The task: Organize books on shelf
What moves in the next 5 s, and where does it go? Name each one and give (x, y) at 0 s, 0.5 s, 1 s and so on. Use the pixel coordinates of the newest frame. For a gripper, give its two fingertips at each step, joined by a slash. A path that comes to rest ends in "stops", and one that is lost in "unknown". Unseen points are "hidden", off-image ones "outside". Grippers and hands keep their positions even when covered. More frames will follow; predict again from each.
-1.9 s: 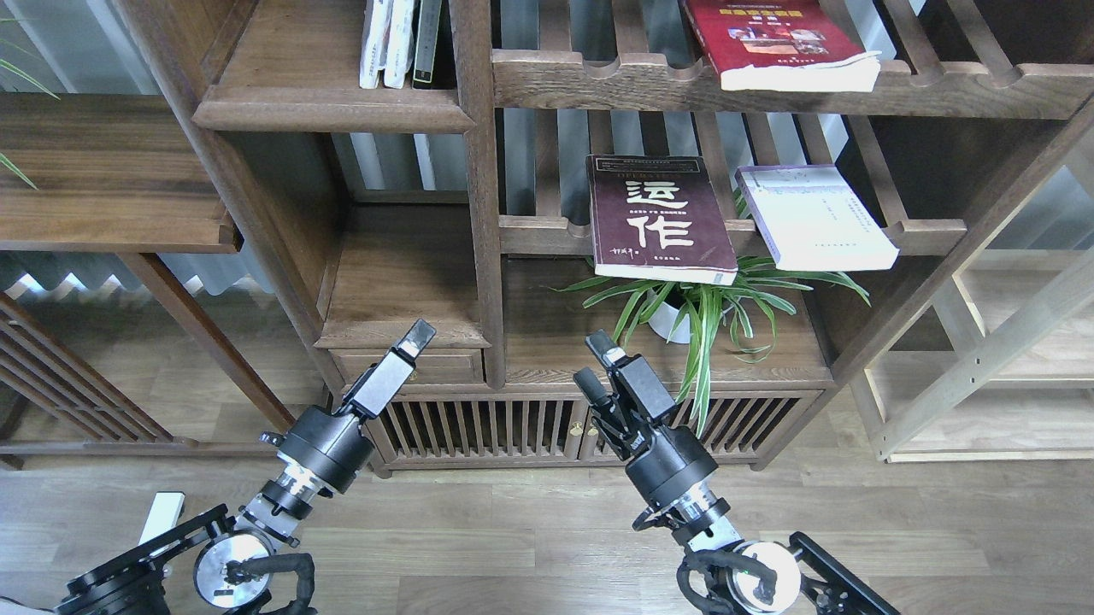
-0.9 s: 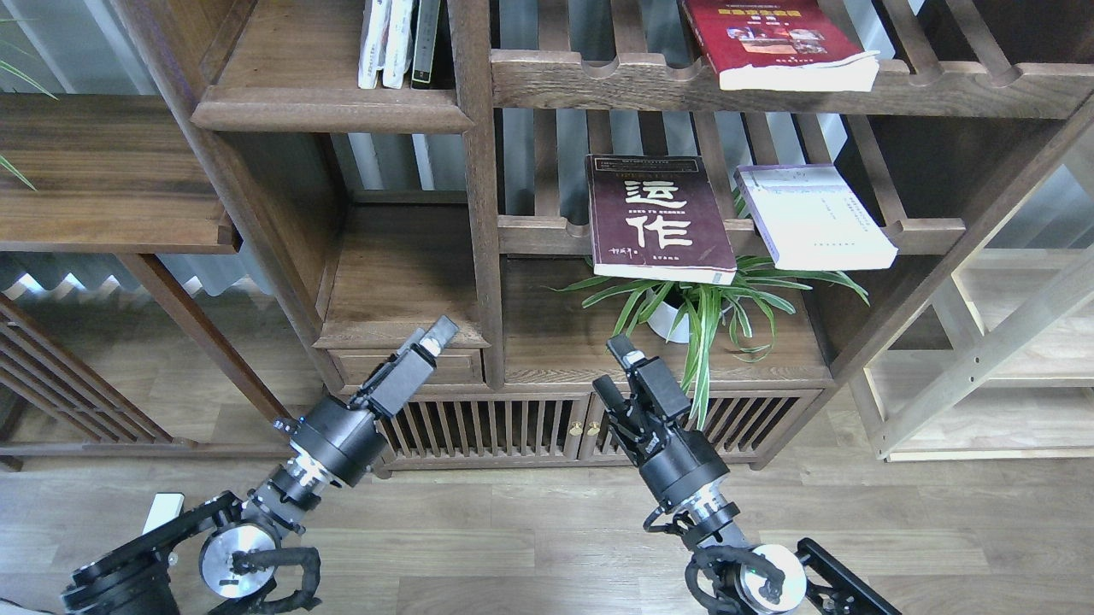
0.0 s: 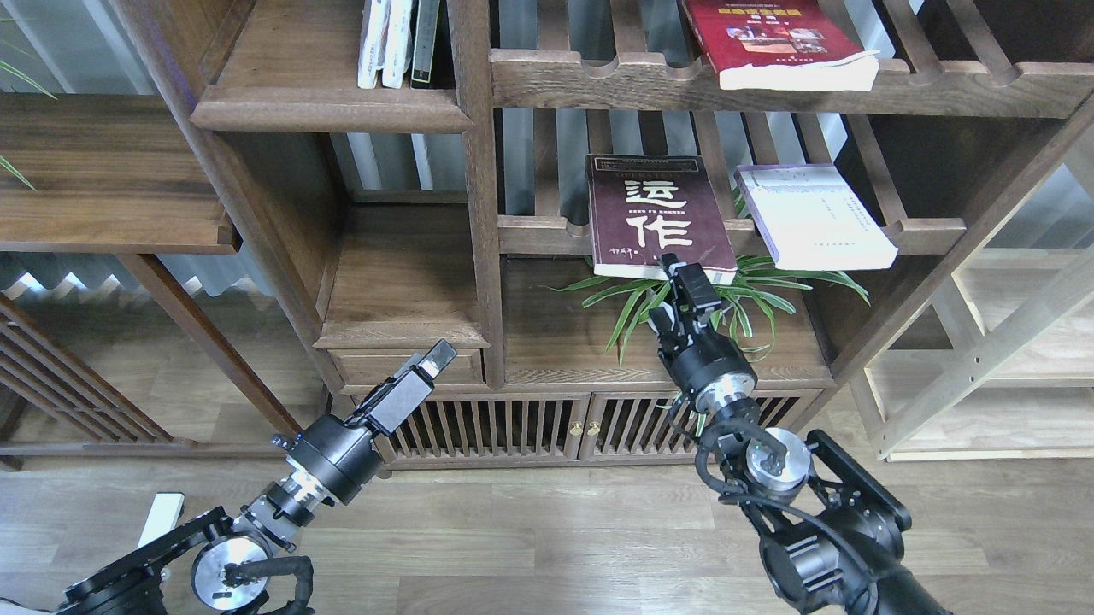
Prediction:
maroon book with large white characters: (660, 217) (660, 217) (660, 217) (660, 217) (659, 215) (658, 214) (621, 211) (602, 221) (582, 258) (553, 320) (535, 340)
robot's left gripper: (418, 327)/(472, 386) (415, 330)/(469, 389) (410, 335)/(465, 393) (409, 336)/(464, 394) (409, 338)/(464, 395) (406, 341)/(460, 398) (367, 333)/(421, 385) (319, 309)/(379, 355) (328, 305)/(390, 347) (387, 334)/(446, 374) (418, 330)/(474, 370)
robot's right gripper: (695, 280)/(631, 294) (726, 280)/(662, 290) (724, 267)/(661, 275) (714, 253)/(652, 263) (690, 253)/(657, 259) (677, 244)/(674, 244) (650, 244)/(647, 245) (629, 266)/(626, 267) (618, 314)/(615, 315) (583, 360)/(580, 361) (567, 378)/(564, 379)

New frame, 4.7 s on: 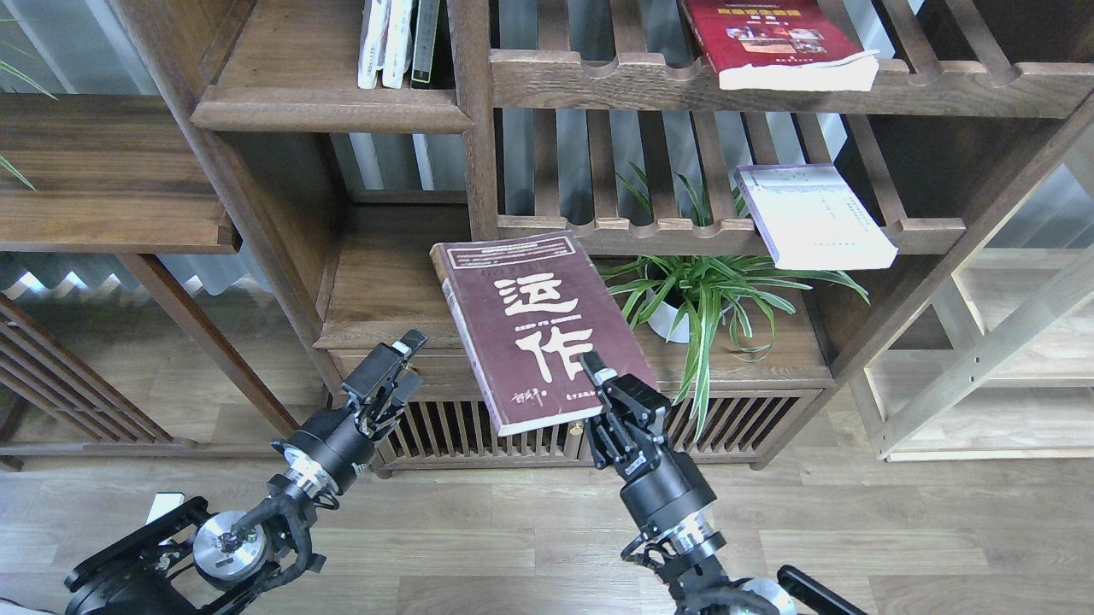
maroon book with large white characters: (542, 330) (531, 346) (521, 362) (493, 394) (476, 409) (476, 413) (474, 416) (405, 388) (288, 322) (172, 155) (164, 75)
robot's left gripper: (407, 335)/(463, 375) (407, 339)/(464, 380) (424, 352)/(478, 393) (404, 360)/(457, 403) (432, 386)/(472, 424) (460, 409)/(462, 410) (464, 413)/(465, 414) (397, 394)/(398, 394) (283, 308)/(283, 308) (161, 142)/(161, 142) (113, 24)/(113, 24)
robot's right gripper: (568, 369)/(565, 371) (571, 379)/(568, 381) (559, 389)/(555, 391) (528, 422)/(524, 425) (507, 434)/(502, 438) (505, 434)/(496, 440) (534, 418)/(475, 459) (576, 398)/(514, 434) (594, 397)/(535, 436) (576, 398)/(518, 441) (574, 403)/(516, 446)

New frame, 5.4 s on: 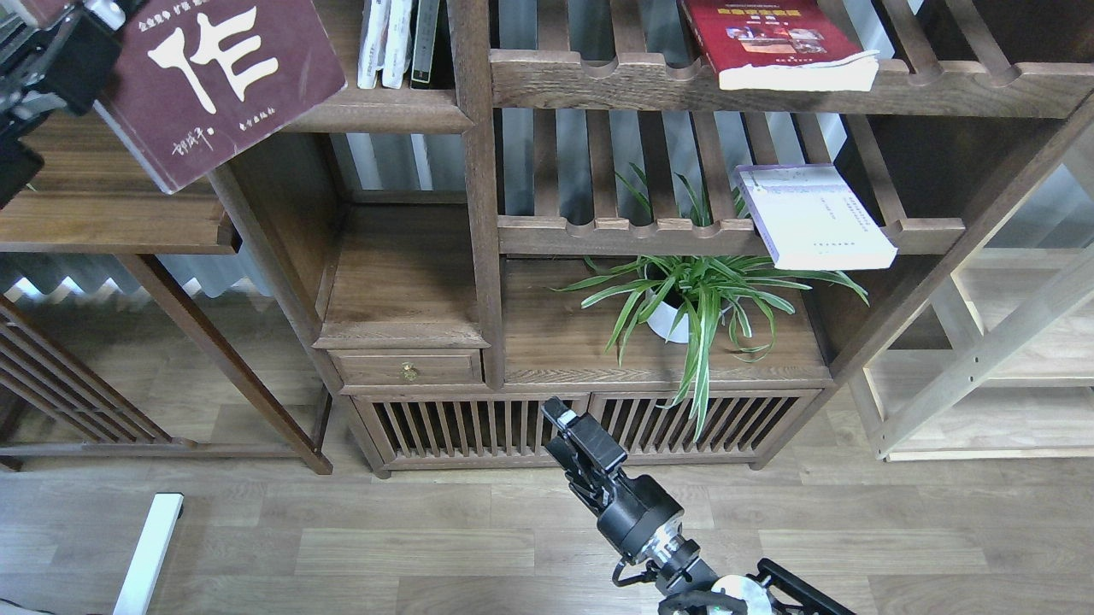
maroon book with large white characters: (203, 48) (200, 34) (211, 25) (259, 13) (292, 8) (314, 18) (322, 29) stops
robot's right gripper: (576, 405)/(519, 448) (578, 407)/(521, 450) (579, 408)/(521, 450) (578, 414)/(520, 457) (578, 414)/(520, 458) (581, 418)/(523, 461) (588, 429)/(531, 472) (596, 430)/(539, 473) (614, 442)/(559, 486) (635, 449)/(580, 494) (665, 400)/(607, 440)

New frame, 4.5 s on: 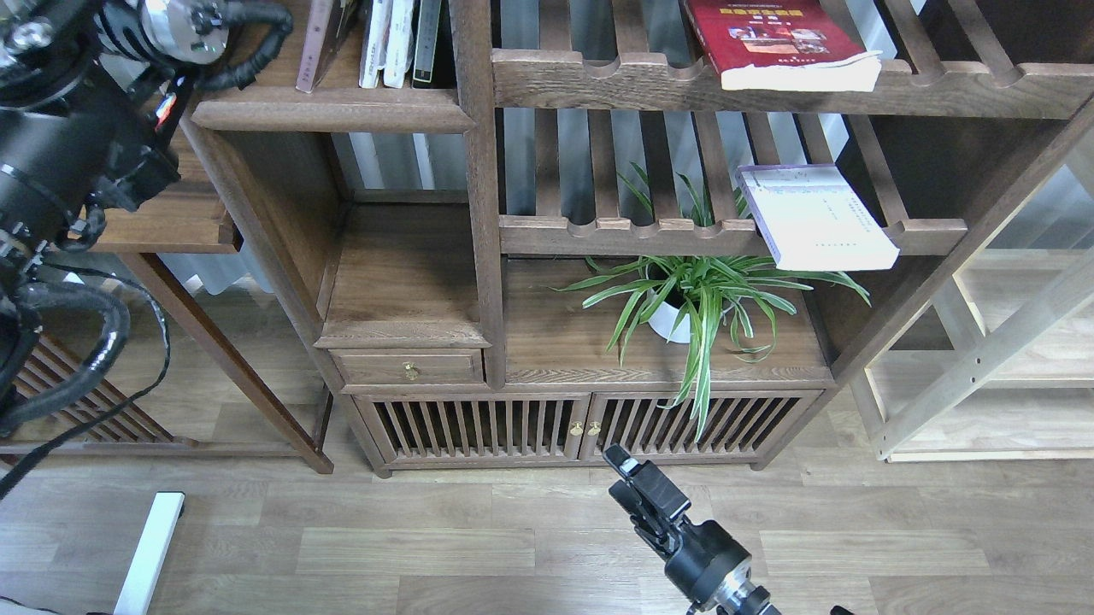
pale lavender-white book: (814, 217) (814, 217) (814, 217) (814, 217) (814, 217) (814, 217) (814, 217) (814, 217) (814, 217) (815, 215) (841, 221)
robot's left gripper: outside outside outside outside outside (412, 77)/(517, 168) (490, 200)/(561, 289) (513, 256)/(559, 345) (519, 264)/(564, 353) (522, 264)/(567, 353) (510, 251)/(558, 339)
robot's right gripper: (638, 448)/(584, 493) (670, 396)/(611, 434) (700, 362)/(636, 393) (733, 353)/(666, 379) (793, 303)/(723, 313) (800, 290)/(734, 295) (839, 267)/(774, 262) (841, 259)/(784, 254) (841, 253)/(796, 248) (819, 247)/(813, 246) (837, 253)/(834, 252)

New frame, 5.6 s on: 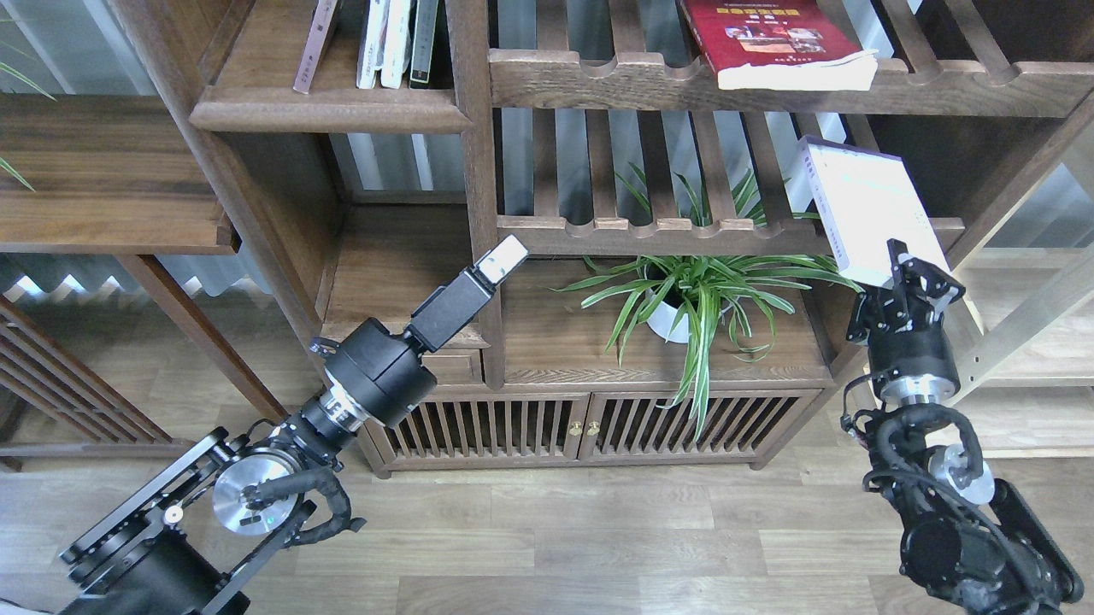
pale lavender-white book: (873, 217) (813, 232) (706, 258) (621, 295) (581, 312) (542, 324) (512, 334) (497, 339) (496, 335) (492, 328) (482, 321)
robot's left gripper: (490, 216)/(555, 293) (471, 227)/(541, 288) (501, 247)/(566, 312) (469, 283)/(523, 350) (469, 280)/(524, 345) (466, 304)/(519, 368) (476, 302)/(530, 364) (488, 314)/(524, 355) (503, 317)/(519, 336) (503, 317)/(504, 319) (496, 314)/(498, 316)
robot's right gripper: (874, 255)/(869, 254) (814, 277)/(809, 277) (724, 294)/(719, 294) (645, 329)/(642, 330) (602, 350)/(598, 352) (563, 359)/(559, 361) (538, 370)/(534, 372) (532, 370)/(527, 373) (530, 368)/(525, 371) (539, 363)/(518, 375) (566, 355)/(513, 383)

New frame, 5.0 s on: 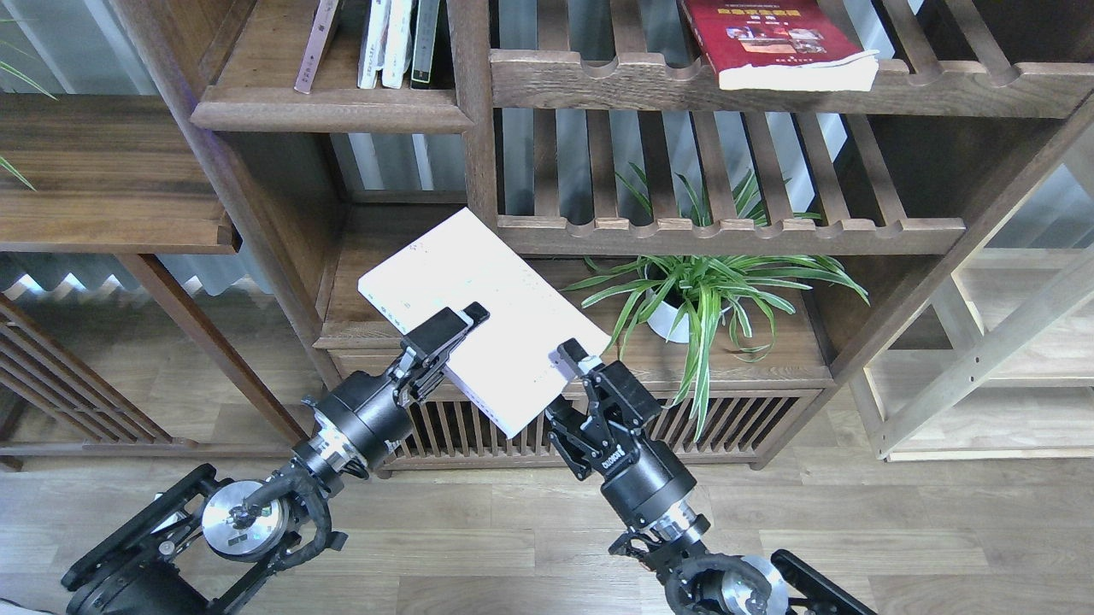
pale lavender-white book: (482, 321) (454, 313) (397, 292) (254, 175) (155, 79) (157, 38) (194, 23) (223, 17) (264, 9) stops
robot's left gripper: (496, 314)/(497, 315) (485, 322)/(487, 327) (426, 297)/(427, 300) (255, 150)/(256, 152) (158, 61)/(159, 63) outside outside outside outside stops
robot's right gripper: (567, 355)/(514, 383) (631, 331)/(573, 352) (666, 331)/(608, 351) (666, 341)/(609, 363) (661, 350)/(605, 373) (660, 353)/(604, 376) (667, 355)/(611, 378) (669, 362)/(613, 384) (674, 363)/(616, 385) (682, 365)/(624, 386) (686, 375)/(628, 396)

